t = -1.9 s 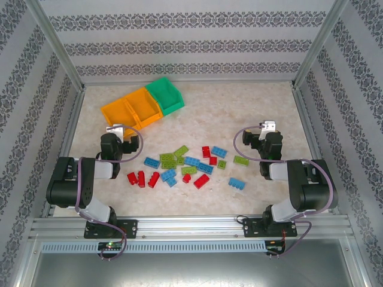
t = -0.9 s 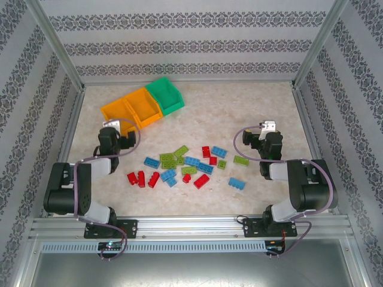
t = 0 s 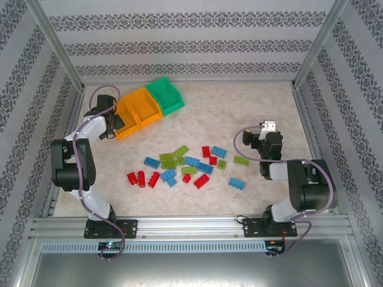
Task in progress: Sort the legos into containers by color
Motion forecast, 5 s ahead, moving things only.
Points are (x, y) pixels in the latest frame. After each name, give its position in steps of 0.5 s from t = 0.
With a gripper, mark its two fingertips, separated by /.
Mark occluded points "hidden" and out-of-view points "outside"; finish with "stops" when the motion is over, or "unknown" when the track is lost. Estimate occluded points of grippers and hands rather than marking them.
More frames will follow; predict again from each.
orange bin: (121, 118) (124, 118) (140, 120) (158, 121) stops
orange bin: (143, 107) (146, 108) (164, 114) (184, 120) stops
green bin: (165, 96) (169, 98) (189, 108) (211, 119) stops
lime green brick: (241, 160) (241, 160) (241, 160) (241, 160) (241, 160) (241, 160) (241, 160) (241, 160) (238, 152) hidden hidden
robot's left gripper: (104, 133)/(117, 125) (113, 128)/(115, 127) (129, 126)/(131, 126) (145, 126)/(147, 126) (146, 130)/(156, 128) (137, 132)/(156, 130) (135, 130)/(154, 129) (135, 129)/(154, 128) (134, 131)/(154, 130) (132, 133)/(152, 131) (132, 139)/(152, 137)
robot's right gripper: (248, 130)/(269, 131) (248, 130)/(269, 131) (248, 130)/(269, 130) (250, 121)/(269, 123) (243, 144)/(260, 147) (234, 158)/(252, 161) (233, 160)/(251, 164) (234, 161)/(249, 164) (230, 151)/(243, 154) (189, 116)/(201, 118) (181, 117)/(192, 119)

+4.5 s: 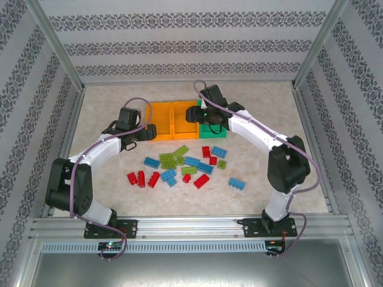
blue brick: (236, 184) (236, 184) (236, 184) (236, 184) (236, 184) (236, 184) (237, 184) (233, 168) (223, 135) (217, 118) (215, 122)
robot's left gripper: (132, 132)/(152, 131) (132, 139)/(152, 137) (136, 144)/(156, 144) (138, 145)/(158, 145) (138, 145)/(158, 145) (138, 144)/(158, 145) (138, 143)/(158, 145) (137, 143)/(157, 145) (137, 144)/(157, 144) (136, 145)/(156, 146) (141, 147)/(160, 149)
robot's right gripper: (190, 116)/(202, 118) (181, 117)/(192, 119) (178, 118)/(193, 120) (180, 126)/(198, 125) (217, 171)/(231, 158) (227, 187)/(236, 172) (233, 191)/(239, 180) (232, 179)/(235, 175) (216, 130)/(220, 128) (214, 114)/(218, 114) (212, 116)/(221, 116)

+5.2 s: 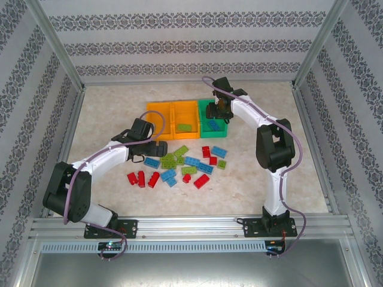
lime green brick: (181, 151) (181, 151) (181, 151) (181, 151) (181, 151) (200, 144) (206, 144) (207, 144) (207, 144) (207, 144) hidden
robot's left gripper: (143, 148)/(163, 149) (154, 154)/(173, 155) (157, 155)/(175, 155) (158, 157)/(173, 156) (158, 157)/(172, 157) (161, 148)/(171, 148) (171, 127)/(182, 127) (164, 137)/(181, 138) (154, 146)/(173, 147) (148, 146)/(168, 147) (146, 146)/(165, 145)
robot's right gripper: (211, 115)/(221, 116) (213, 109)/(228, 112) (229, 120)/(244, 124) (232, 124)/(248, 128) (233, 125)/(248, 129) (233, 129)/(249, 133) (227, 146)/(243, 149) (209, 146)/(223, 144) (201, 146)/(213, 143) (204, 148)/(210, 146) (200, 137)/(205, 136)

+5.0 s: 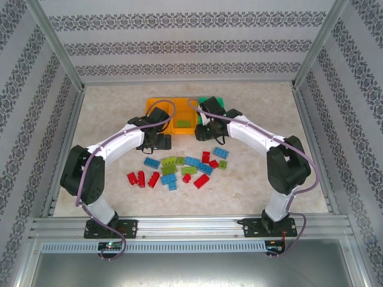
robot's left gripper: (146, 146)/(165, 145) (143, 147)/(163, 146) (138, 152)/(158, 152) (139, 158)/(159, 160) (139, 162)/(158, 167) (141, 162)/(159, 167) (143, 162)/(159, 167) (145, 161)/(157, 165) (155, 139)/(167, 142) (198, 120)/(208, 121) (210, 113)/(221, 113)
robot's right gripper: (199, 136)/(205, 135) (190, 130)/(195, 129) (183, 115)/(191, 116) (186, 115)/(196, 116) (186, 115)/(197, 117) (190, 118)/(201, 120) (202, 120)/(213, 123) (212, 123)/(224, 126) (237, 125)/(249, 131) (239, 140)/(250, 145) (238, 143)/(250, 149)

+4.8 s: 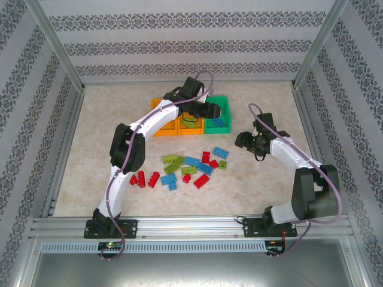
blue brick: (221, 152) (221, 152) (221, 152) (220, 152) (219, 152) (219, 151) (219, 151) (219, 151) (219, 150) (219, 142) hidden
robot's left gripper: (208, 115)/(218, 115) (209, 113)/(224, 112) (208, 112)/(225, 111) (195, 112)/(214, 112) (183, 118)/(202, 118) (171, 121)/(190, 121) (167, 123)/(187, 122) (165, 125)/(184, 124) (161, 125)/(181, 125) (151, 129)/(171, 128) (140, 141)/(161, 141)
robot's right gripper: (239, 143)/(251, 149) (233, 145)/(245, 151) (216, 150)/(230, 157) (214, 150)/(228, 157) (214, 149)/(227, 154) (213, 148)/(227, 152) (212, 147)/(228, 152) (212, 146)/(228, 151) (211, 150)/(227, 153) (214, 149)/(227, 151) (216, 118)/(227, 123)

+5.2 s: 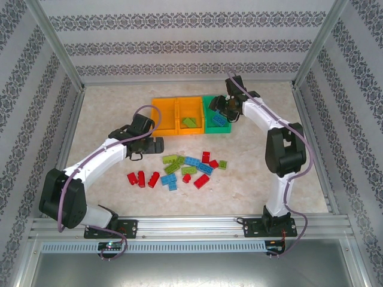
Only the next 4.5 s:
red brick: (132, 178) (132, 178) (132, 178) (132, 178) (132, 178) hidden hidden hidden (132, 165) (132, 165)
red brick: (141, 179) (141, 179) (141, 179) (141, 179) (141, 179) (141, 179) (141, 180) (145, 174) (153, 157) (166, 123)
robot's left gripper: (137, 147)/(158, 146) (129, 167)/(150, 163) (130, 169)/(149, 166) (126, 176)/(144, 171) (124, 181)/(140, 176) (129, 183)/(144, 177) (136, 182)/(149, 178) (143, 178)/(149, 176) (152, 150)/(157, 149) (165, 117)/(169, 117)
robot's right gripper: (213, 109)/(223, 115) (209, 105)/(220, 113) (208, 105)/(221, 114) (207, 106)/(220, 115) (207, 106)/(220, 115) (207, 106)/(220, 115) (208, 106)/(221, 115) (208, 106)/(221, 115) (207, 108)/(220, 116) (211, 118)/(226, 123)

